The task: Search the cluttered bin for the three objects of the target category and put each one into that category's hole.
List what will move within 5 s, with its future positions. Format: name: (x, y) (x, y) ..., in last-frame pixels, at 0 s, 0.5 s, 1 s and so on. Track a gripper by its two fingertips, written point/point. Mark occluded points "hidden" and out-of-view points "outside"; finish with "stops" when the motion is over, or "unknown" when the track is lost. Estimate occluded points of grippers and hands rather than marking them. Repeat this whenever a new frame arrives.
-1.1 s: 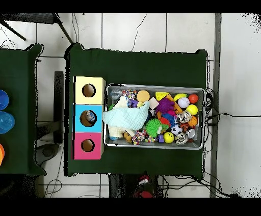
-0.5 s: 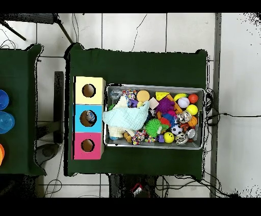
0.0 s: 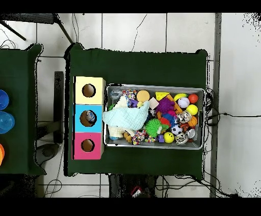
gripper: (142, 183)/(148, 188) (140, 181)/(146, 186) (137, 175)/(142, 180) (134, 170)/(139, 176) (132, 167)/(137, 174) (130, 164)/(134, 171) (130, 161)/(134, 168) (131, 163)/(134, 170) (131, 164)/(134, 171) (130, 180)/(134, 187) (128, 185)/(133, 191)

